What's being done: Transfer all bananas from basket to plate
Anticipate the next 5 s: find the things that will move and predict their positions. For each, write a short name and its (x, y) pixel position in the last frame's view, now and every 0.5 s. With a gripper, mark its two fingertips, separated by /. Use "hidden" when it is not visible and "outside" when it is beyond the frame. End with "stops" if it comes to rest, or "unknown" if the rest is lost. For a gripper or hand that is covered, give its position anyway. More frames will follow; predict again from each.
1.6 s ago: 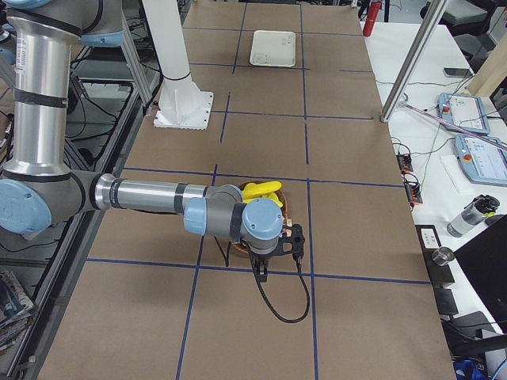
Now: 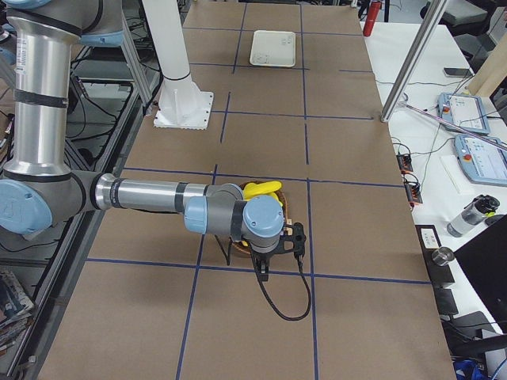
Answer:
robot's right gripper: (262, 242)/(263, 272) (267, 236)/(268, 265) (271, 225)/(274, 254) (273, 209)/(275, 236) (265, 206)/(267, 231) (260, 203)/(262, 227) (253, 210)/(256, 232) (247, 219)/(249, 235) stops

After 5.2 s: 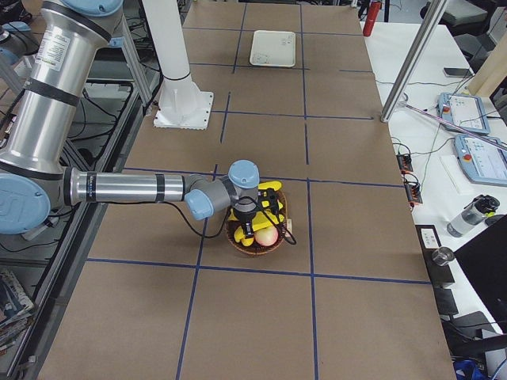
yellow banana: (257, 224) (259, 226) (260, 227) (274, 197) (288, 168) (298, 131) (297, 96) (286, 82) (274, 68) (270, 62) (267, 58)
robot's left gripper: outside outside outside outside outside outside (297, 4)/(296, 5) (299, 25)/(302, 24) (291, 43)/(296, 36) (276, 55)/(282, 45) (270, 63)/(275, 54)
robot's right gripper: (244, 222)/(247, 236) (246, 225)/(248, 234) (246, 227)/(248, 236) (245, 216)/(247, 226) (262, 179)/(264, 190) (286, 128)/(289, 138) (280, 90)/(280, 99) (266, 75)/(266, 83) (260, 65)/(259, 73) (258, 63)/(258, 71) (253, 57)/(253, 65)

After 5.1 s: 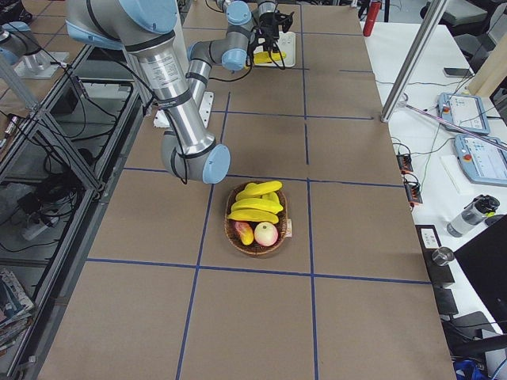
yellow banana: (267, 58) (266, 57) (266, 57) (269, 52) (274, 44) (275, 39) (273, 36) (272, 33) (276, 34) stops
robot's left gripper: (269, 64)/(275, 55) (269, 65)/(272, 61) (270, 65)/(272, 62) (278, 67)/(280, 65) (284, 53)/(285, 53) (278, 39)/(279, 41) (275, 36)/(277, 38) (276, 36)/(277, 38) (279, 37)/(280, 39) (281, 33)/(283, 39) (283, 27)/(286, 33)
robot's right gripper: (252, 57)/(252, 65) (251, 57)/(251, 65) (250, 48)/(250, 67) (249, 49)/(249, 69) (260, 71)/(258, 91) (264, 91)/(261, 110) (264, 96)/(260, 115) (263, 95)/(260, 114) (263, 94)/(260, 113) (263, 95)/(260, 114) (259, 108)/(257, 127)

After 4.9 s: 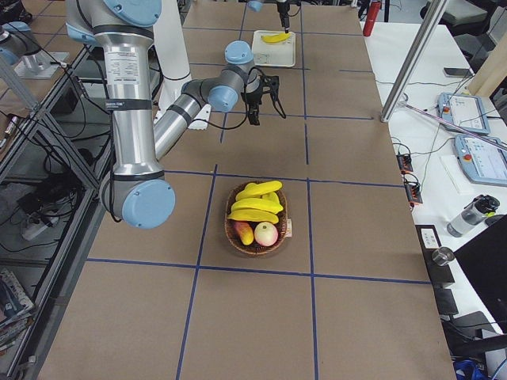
yellow banana: (260, 189) (260, 189) (260, 189) (260, 189) (260, 189) (260, 189) (260, 188) (260, 187) (262, 181) (267, 167) (282, 127)
robot's left gripper: (282, 28)/(285, 34) (285, 22)/(288, 26) (285, 21)/(289, 25) (285, 21)/(289, 25) (285, 21)/(289, 25) (285, 21)/(288, 25) (285, 21)/(288, 25) (285, 21)/(289, 25) (285, 21)/(289, 25) (286, 21)/(289, 25) (294, 29)/(296, 32)
robot's right gripper: (259, 106)/(258, 125) (253, 137)/(254, 156) (254, 163)/(256, 184) (254, 168)/(255, 189) (253, 174)/(254, 194) (250, 178)/(251, 195) (250, 180)/(250, 197) (250, 182)/(250, 195) (251, 181)/(251, 190) (255, 164)/(256, 174) (273, 125)/(274, 134)

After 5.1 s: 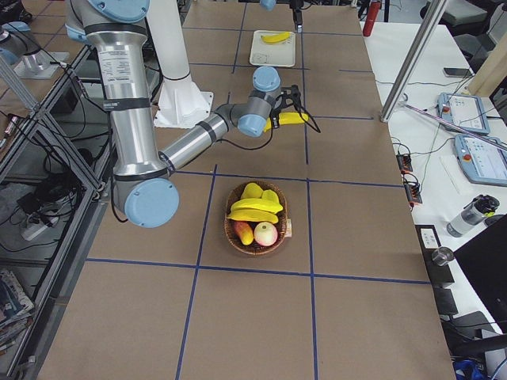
yellow banana: (285, 120) (280, 95) (275, 77) (272, 74) (271, 73) (270, 73) (274, 72) (278, 68) (277, 57) (276, 46) (275, 40)
robot's left gripper: (296, 31)/(298, 34) (298, 46)/(302, 46) (288, 58)/(294, 54) (277, 72)/(282, 66) (273, 76)/(278, 70) (272, 78)/(275, 75) (274, 78)/(276, 76) (286, 71)/(289, 71) (287, 50)/(289, 53) (277, 41)/(279, 44) (277, 41)/(278, 45)
robot's right gripper: (274, 118)/(276, 127) (271, 86)/(272, 94) (265, 74)/(266, 82) (261, 71)/(263, 79) (260, 70)/(261, 78) (259, 70)/(261, 78) (258, 64)/(260, 80) (257, 61)/(259, 80) (260, 69)/(262, 87) (263, 75)/(264, 93) (264, 75)/(265, 94)

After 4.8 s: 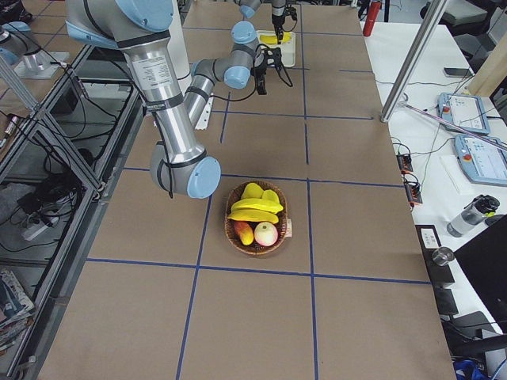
yellow banana: (257, 205) (257, 205) (257, 205) (257, 205) (257, 205) (257, 205) (257, 205) (257, 205) (256, 205) (257, 201) (262, 187)
robot's left gripper: (276, 41)/(278, 45) (277, 41)/(279, 45) (281, 34)/(283, 42) (288, 30)/(291, 38) (288, 33)/(293, 41) (286, 35)/(291, 43) stops
robot's right gripper: (264, 76)/(264, 94) (264, 75)/(265, 93) (263, 82)/(264, 100) (260, 113)/(261, 132) (256, 144)/(256, 163) (256, 171)/(256, 189) (255, 185)/(256, 203) (253, 192)/(253, 209) (252, 196)/(252, 211) (252, 200)/(252, 209) (254, 196)/(254, 203)

